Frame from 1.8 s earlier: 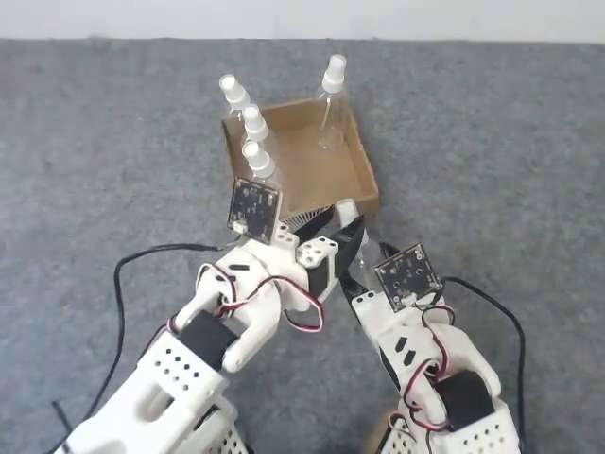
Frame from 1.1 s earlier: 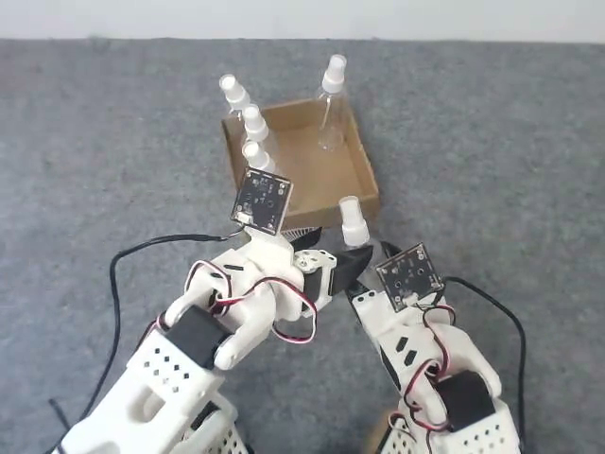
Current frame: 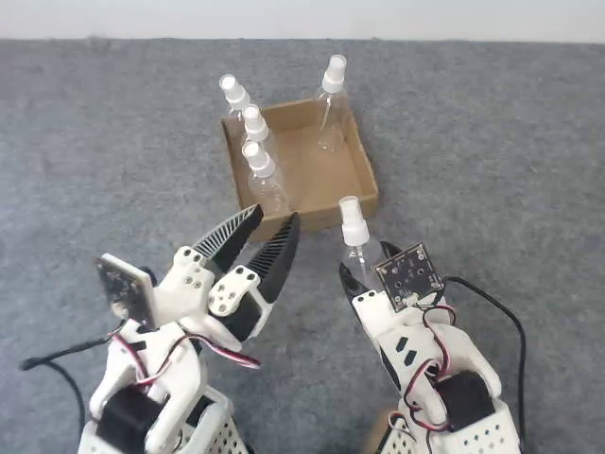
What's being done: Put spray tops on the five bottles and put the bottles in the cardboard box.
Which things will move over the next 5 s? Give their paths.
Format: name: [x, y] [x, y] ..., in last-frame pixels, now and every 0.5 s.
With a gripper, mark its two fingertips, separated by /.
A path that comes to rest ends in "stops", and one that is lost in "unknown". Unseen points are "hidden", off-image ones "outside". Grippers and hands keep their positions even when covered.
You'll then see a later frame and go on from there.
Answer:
clear spray bottle with white top: [359, 249] [361, 242] [362, 235] [364, 228] [366, 197] [368, 175] [359, 159] [338, 141] [326, 135] [325, 139] [329, 148]
left gripper: [259, 204]/[297, 213] [217, 201]/[244, 207] [175, 199]/[192, 201] [133, 196]/[139, 195] stops
right gripper: [340, 264]/[381, 242] [339, 252]/[381, 231] [337, 240]/[380, 219] [336, 228]/[380, 208] [339, 199]/[393, 183] [341, 178]/[401, 165] [331, 159]/[387, 145] [311, 137]/[359, 123] [300, 131]/[346, 117] [301, 135]/[344, 122] [307, 143]/[347, 132]

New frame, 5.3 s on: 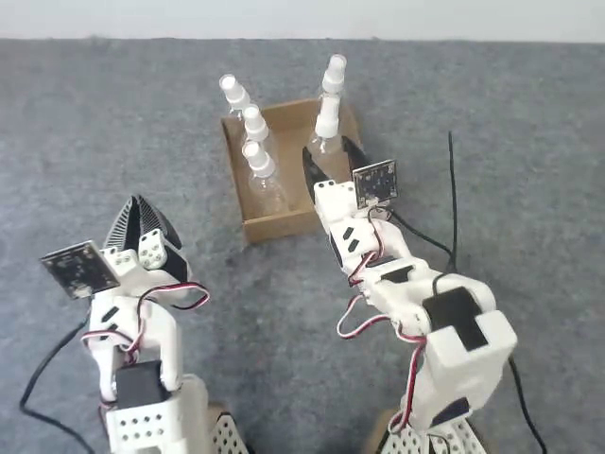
clear spray bottle with white top: [325, 150] [329, 152] [333, 154] [337, 154] [341, 154] stops
right gripper: [304, 147]/[343, 136] [308, 149]/[346, 137] [311, 152]/[349, 139] [313, 158]/[354, 141] [316, 163]/[360, 144] [319, 167]/[365, 146] [323, 169]/[371, 149] [327, 171]/[376, 151] [329, 173]/[362, 161] [334, 176]/[351, 170] [340, 176]/[353, 171]

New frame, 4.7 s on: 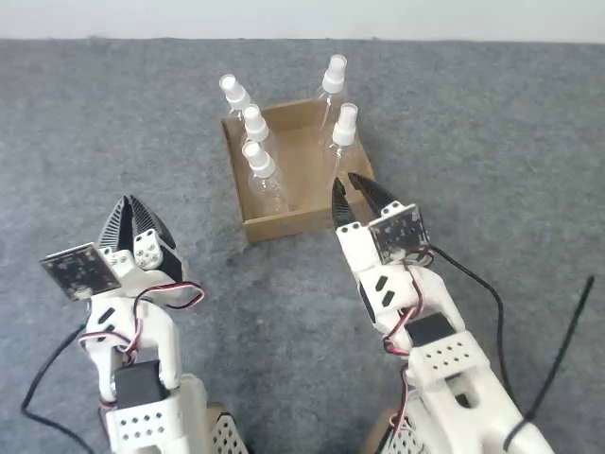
left gripper: [125, 196]/[130, 195] [125, 196]/[130, 195] [125, 196]/[130, 195] [126, 196]/[132, 195] [128, 195]/[133, 194] [130, 195]/[135, 194] [130, 195]/[135, 194] [134, 210]/[141, 209] [153, 259]/[159, 257] [151, 282]/[158, 280] [151, 282]/[158, 280]
right gripper: [337, 177]/[349, 173] [342, 175]/[355, 170] [352, 174]/[366, 169] [364, 191]/[377, 186] [377, 212]/[390, 208] [389, 233]/[402, 231] [390, 285]/[403, 283] [392, 315]/[405, 312] stops

